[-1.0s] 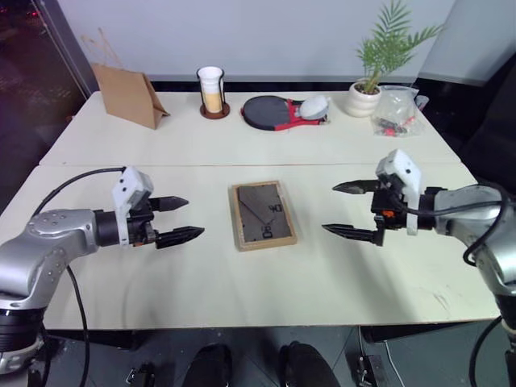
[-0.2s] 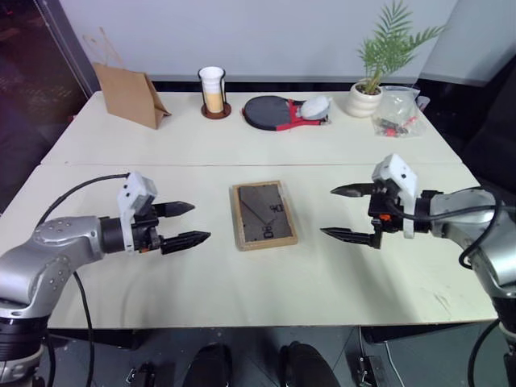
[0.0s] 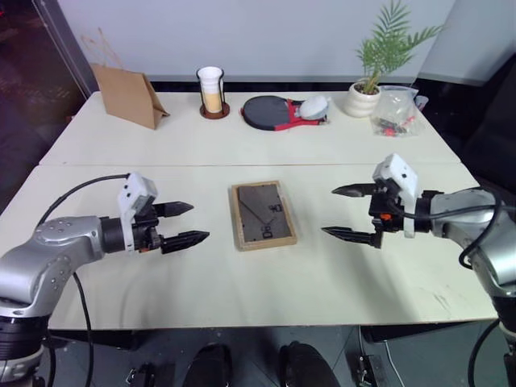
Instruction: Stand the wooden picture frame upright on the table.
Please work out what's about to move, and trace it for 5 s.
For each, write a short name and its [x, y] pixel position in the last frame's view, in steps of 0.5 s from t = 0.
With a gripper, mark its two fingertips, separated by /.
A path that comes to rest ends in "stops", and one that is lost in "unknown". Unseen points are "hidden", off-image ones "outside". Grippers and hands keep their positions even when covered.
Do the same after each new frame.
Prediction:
wooden picture frame: [262, 215] [262, 215] [262, 215] [252, 226] [250, 229] [249, 229] [246, 227] [244, 225] [244, 192] [254, 191] [252, 190]
left gripper: [193, 206]/[210, 234] [206, 209]/[207, 210] [227, 223]/[227, 225] [224, 238]/[224, 240] [226, 235]/[228, 234] [226, 235]/[231, 229] [232, 243]/[237, 236] [238, 248]/[244, 240] [240, 219]/[246, 212] [246, 220]/[252, 213] [246, 218]/[252, 210]
right gripper: [331, 192]/[321, 228] [317, 197]/[317, 198] [290, 210]/[290, 211] [279, 227]/[279, 229] [290, 232]/[290, 234] [290, 236]/[290, 237] [278, 240]/[278, 242] [270, 240]/[270, 243] [292, 168]/[288, 177] [255, 163]/[241, 188] [256, 160]/[239, 194]

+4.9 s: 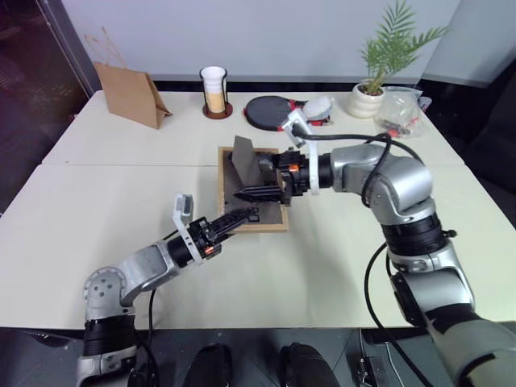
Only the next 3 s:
wooden picture frame: [252, 189] [251, 190] [249, 185] [252, 192] [256, 195] [261, 180] [254, 197]
left gripper: [246, 218]/[252, 210] [246, 218]/[252, 210] [244, 214]/[249, 206] [248, 223]/[254, 215] [181, 229]/[201, 238] [168, 185]/[189, 208] [179, 189]/[200, 214]
right gripper: [251, 161]/[233, 194] [275, 155]/[260, 190] [273, 148]/[281, 173] [259, 164]/[264, 173] [260, 167]/[267, 176] [268, 201]/[267, 210] [264, 216]/[261, 235]

